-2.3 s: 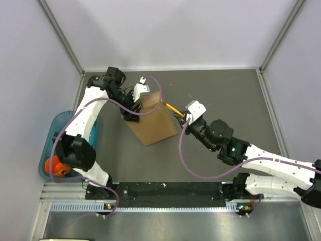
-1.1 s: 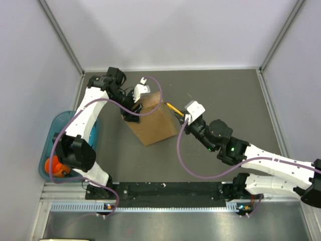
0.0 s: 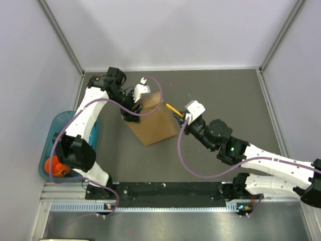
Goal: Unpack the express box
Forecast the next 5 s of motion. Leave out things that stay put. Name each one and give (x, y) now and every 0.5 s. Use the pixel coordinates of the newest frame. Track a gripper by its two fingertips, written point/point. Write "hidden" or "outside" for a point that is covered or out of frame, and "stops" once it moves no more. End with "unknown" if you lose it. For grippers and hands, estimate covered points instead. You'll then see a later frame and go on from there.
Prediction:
brown cardboard box: (151, 118) (151, 118) (151, 118) (153, 119) (153, 120) (156, 122) (158, 123) stops
yellow utility knife: (175, 110) (173, 109) (172, 109) (172, 113) (174, 120) (188, 119) (194, 119) (194, 119) (193, 119) (180, 121) (169, 131)
robot's left gripper: (138, 114)/(141, 123) (138, 114)/(141, 123) (138, 115)/(141, 124) (138, 114)/(141, 123) (141, 115)/(143, 125) (143, 113)/(146, 123) (148, 115)/(152, 130) (148, 117)/(152, 132) (147, 110)/(152, 125) (145, 101)/(147, 125) (161, 105)/(159, 127)
robot's right gripper: (174, 113)/(176, 112) (173, 114)/(175, 112) (173, 113)/(175, 111) (173, 120)/(174, 118) (176, 129)/(177, 127) (187, 124)/(189, 123) (193, 125)/(195, 123) (192, 123)/(194, 121) (192, 124)/(194, 122) (183, 125)/(184, 123) (171, 137)/(172, 134)

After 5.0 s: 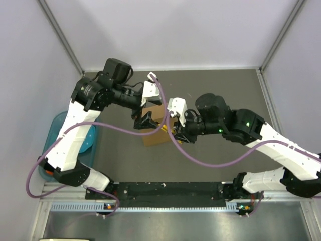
yellow utility knife: (168, 132) (168, 129) (169, 131) (170, 133) (169, 95) (166, 75) (165, 74) (164, 76) (165, 80) (165, 87) (164, 87)
robot's left gripper: (161, 105)/(159, 127) (163, 115)/(160, 129) (163, 123)/(163, 128) (165, 127)/(165, 127) (158, 95)/(158, 96) (153, 73)/(153, 73) (151, 78)/(151, 78) (152, 79)/(152, 79) (150, 81)/(150, 81) (152, 88)/(152, 89) (153, 89)/(153, 89)
robot's right gripper: (172, 137)/(172, 134) (172, 135)/(173, 132) (171, 132)/(171, 129) (171, 134)/(174, 125) (189, 120)/(200, 98) (167, 113)/(172, 94) (162, 96)/(163, 81) (159, 98)/(159, 85) (162, 103)/(162, 88) (161, 96)/(160, 86) (158, 92)/(157, 88)

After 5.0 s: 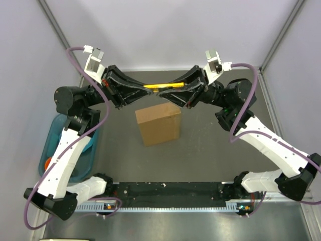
brown cardboard box: (159, 123) (159, 123) (159, 123) (159, 123) (159, 123) (159, 123) (159, 123) (159, 123) (159, 127) (160, 119) (157, 129)
yellow utility knife: (164, 87) (164, 86) (162, 86) (167, 90) (188, 102) (199, 107) (199, 108) (201, 109) (203, 109) (197, 99) (190, 103)
robot's left gripper: (152, 89)/(152, 89) (152, 88)/(152, 88) (151, 89)/(151, 89) (152, 88)/(154, 100) (144, 98)/(150, 118) (143, 104)/(147, 124) (148, 108)/(151, 125) (155, 114)/(158, 130) (156, 117)/(156, 129) (151, 110)/(157, 121) (143, 123)/(150, 130)
robot's right gripper: (158, 92)/(157, 88) (158, 92)/(157, 84) (156, 88)/(156, 85) (160, 91)/(160, 88) (188, 104)/(189, 101) (195, 107)/(197, 105) (195, 108)/(197, 106) (197, 109)/(199, 107) (199, 109)/(201, 107) (195, 100)/(197, 98) (185, 101)/(187, 99)

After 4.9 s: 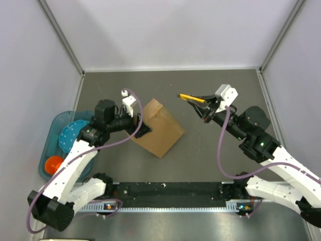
yellow utility knife: (192, 98) (183, 119) (183, 122) (179, 121) (177, 122) (177, 122) (176, 122) (175, 120) (174, 118) (172, 117) (170, 117)
robot's left gripper: (145, 123)/(152, 129) (145, 127)/(149, 137) (145, 127)/(148, 137) (145, 127)/(149, 137) (145, 127)/(148, 136) (145, 127)/(148, 137) (145, 127)/(148, 136) (144, 125)/(148, 134) (143, 124)/(147, 133) (141, 123)/(145, 132) (140, 122)/(144, 131)
robot's right gripper: (188, 98)/(190, 96) (180, 120)/(181, 118) (178, 121)/(179, 118) (175, 121)/(177, 118) (173, 123)/(174, 120) (173, 123)/(175, 120) (172, 122)/(174, 120) (170, 120)/(171, 118) stops

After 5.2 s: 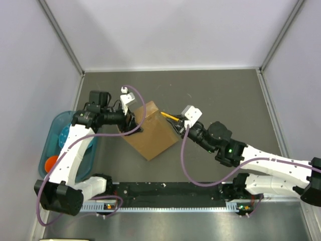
brown cardboard box: (149, 131) (148, 131) (143, 133) (145, 131) (145, 125) (146, 131) stops
yellow utility knife: (170, 116) (169, 117) (169, 142) (175, 146) (182, 139) (179, 136) (177, 135) (176, 134) stops
robot's left gripper: (139, 121)/(143, 130) (137, 121)/(142, 130) (137, 122)/(142, 131) (139, 120)/(143, 131) (142, 116)/(145, 128) (142, 122)/(145, 134) stops
robot's right gripper: (166, 119)/(168, 117) (165, 120)/(167, 118) (171, 148)/(172, 146) (180, 156)/(181, 154) (184, 150)/(185, 148) (180, 143)/(182, 141) (178, 145)/(180, 143) (178, 143)/(179, 142) stops

